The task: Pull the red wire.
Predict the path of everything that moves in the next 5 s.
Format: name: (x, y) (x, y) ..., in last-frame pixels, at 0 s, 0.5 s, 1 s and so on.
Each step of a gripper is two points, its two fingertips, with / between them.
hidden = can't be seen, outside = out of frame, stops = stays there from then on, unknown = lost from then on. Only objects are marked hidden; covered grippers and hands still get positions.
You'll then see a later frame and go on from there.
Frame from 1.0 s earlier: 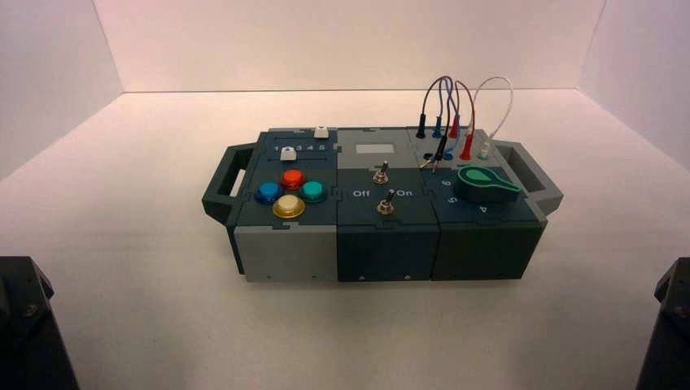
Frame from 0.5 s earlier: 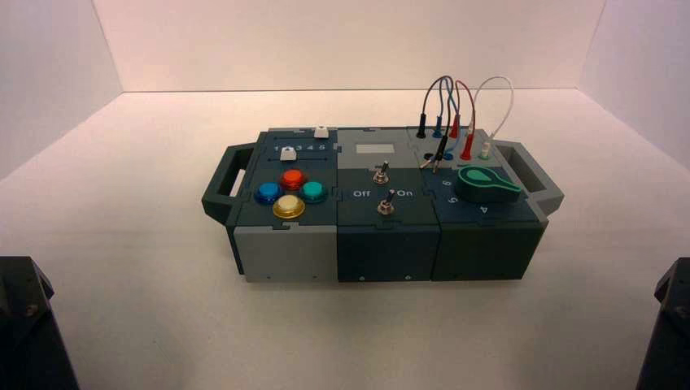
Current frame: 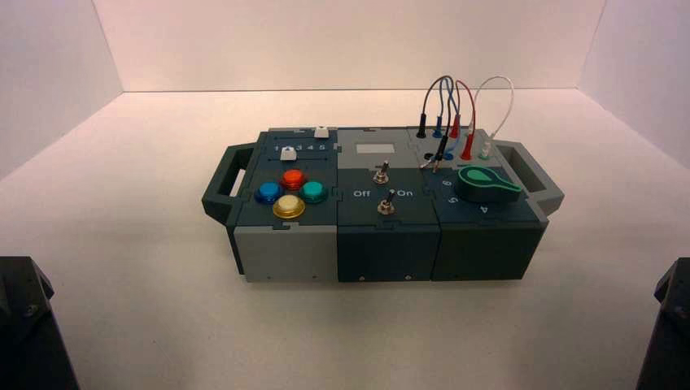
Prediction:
robot's left gripper: outside outside outside (263, 6)/(264, 6) (316, 50)/(316, 51) (357, 62)/(357, 62) (379, 65)/(379, 65) (365, 72)/(365, 72) (376, 79)/(376, 79) (383, 91)/(383, 91) (396, 84)/(396, 84)
robot's right gripper: outside outside outside outside (512, 47)/(587, 39) (511, 65)/(576, 48) (498, 99)/(551, 76) (479, 118)/(525, 93) (466, 122)/(510, 98) (463, 120)/(507, 96) (459, 118)/(504, 94)

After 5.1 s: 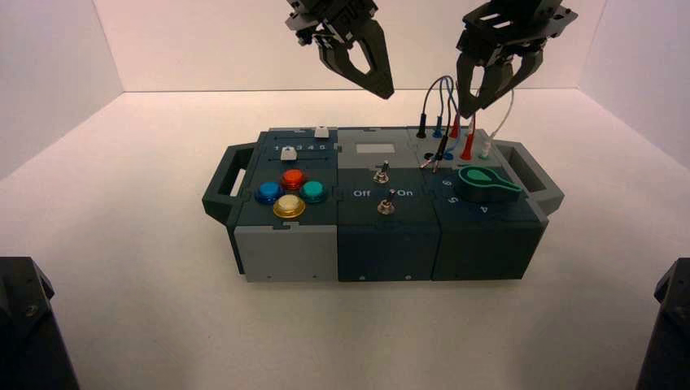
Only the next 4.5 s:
robot's left gripper: (398, 89)/(398, 89) (402, 97)/(402, 97) (403, 104)/(403, 104) (403, 105)/(403, 105) (403, 105)/(403, 105) (404, 106)/(404, 106) (405, 100)/(405, 100) (405, 98)/(405, 98) (404, 91)/(404, 91) (396, 65)/(396, 65)
robot's right gripper: (459, 117)/(504, 94) (459, 117)/(503, 94) (459, 128)/(501, 104) (460, 141)/(500, 118) (459, 156)/(494, 133) (474, 146)/(480, 142) (478, 137)/(484, 134) (484, 127)/(490, 124) (474, 140)/(526, 119) (490, 126)/(545, 106)

